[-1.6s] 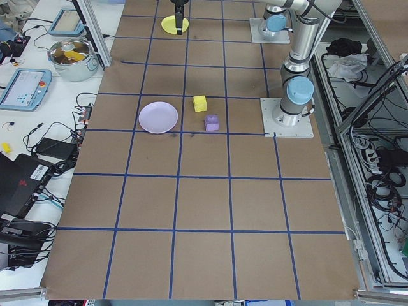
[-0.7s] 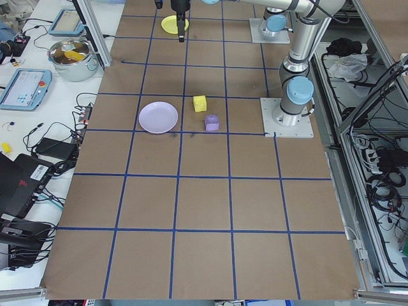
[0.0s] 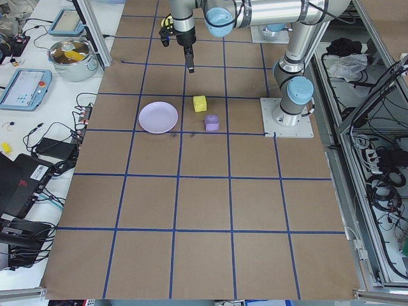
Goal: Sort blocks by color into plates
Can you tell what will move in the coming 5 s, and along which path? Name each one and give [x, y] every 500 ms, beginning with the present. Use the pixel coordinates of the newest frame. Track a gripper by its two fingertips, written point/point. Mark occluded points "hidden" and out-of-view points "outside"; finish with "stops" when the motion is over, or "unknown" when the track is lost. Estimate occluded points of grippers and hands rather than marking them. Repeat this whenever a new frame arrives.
right gripper: [191, 73]/[191, 66] [196, 83]/[195, 77] [200, 94]/[199, 87] [203, 99]/[202, 92] [205, 101]/[205, 95] [207, 103]/[206, 97] stops

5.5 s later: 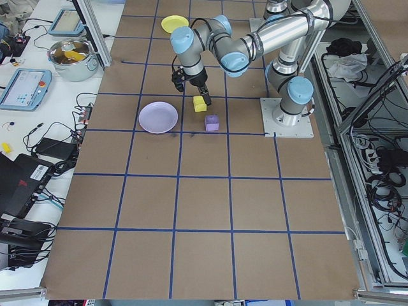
right gripper: [208, 105]/[208, 99] [208, 105]/[208, 99] [208, 105]/[208, 99] [208, 105]/[208, 99] [208, 106]/[208, 99] [209, 110]/[208, 103] [210, 117]/[209, 110] [211, 121]/[209, 114] [211, 123]/[210, 116] stops

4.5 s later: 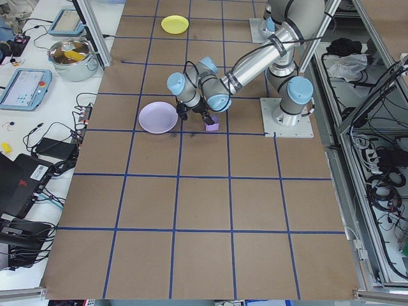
purple block: [212, 122] [212, 122] [212, 122] [212, 120] [213, 117] [209, 114] [196, 112] [183, 112] [170, 113] [161, 115] [154, 118]
right gripper: [212, 126]/[210, 118] [212, 126]/[210, 119] [212, 126]/[210, 119] [212, 123]/[211, 117] [213, 120]/[211, 113] [209, 116]/[208, 110] [194, 114]/[195, 107] [181, 114]/[183, 108] [168, 115]/[171, 109] [158, 116]/[162, 111] [151, 119]/[156, 114]

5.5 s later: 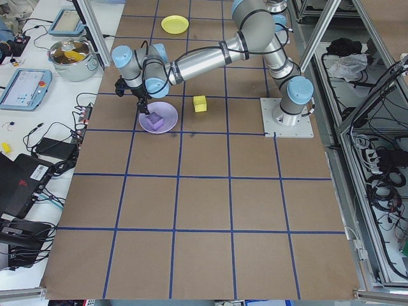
yellow block: [200, 103] [200, 103] [200, 103] [200, 103] [200, 103] [200, 103] [200, 104] [201, 104] [198, 89] [195, 70] [199, 62]
right gripper: [144, 115]/[149, 110] [145, 101]/[150, 97] [161, 98]/[164, 94] [189, 106]/[189, 99] [195, 107]/[195, 100] [201, 108]/[200, 101] [203, 108]/[202, 101] [203, 108]/[202, 102] [200, 92]/[199, 86] [196, 73]/[196, 67] [200, 65]/[200, 59]

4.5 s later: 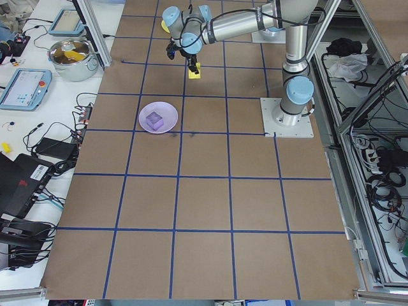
yellow block: [194, 71] [199, 62] [203, 54] [206, 46] [204, 48] [199, 50] [195, 51] stops
right gripper: [196, 74]/[196, 68] [200, 66]/[200, 60] [204, 57]/[204, 52] [208, 49]/[208, 44] [205, 51]/[206, 46] [200, 52]/[201, 47] [194, 53]/[196, 48] [194, 52]/[196, 46] [192, 50]/[193, 44] [188, 48]/[189, 42] [184, 46]/[185, 41]

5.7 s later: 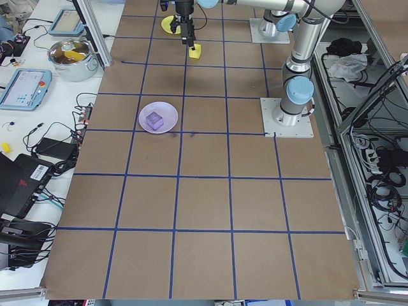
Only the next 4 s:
yellow block: [195, 51] [195, 51] [191, 45] [184, 33] [176, 19] [172, 14] [171, 16] [171, 18] [170, 20]
left gripper: [193, 50]/[194, 44] [194, 52]/[195, 47] [191, 47]/[192, 42] [183, 35]/[185, 30] [176, 21]/[176, 16] [172, 16]/[172, 11] [171, 18]/[171, 14] [170, 14]/[170, 9] [168, 4]/[170, 0]

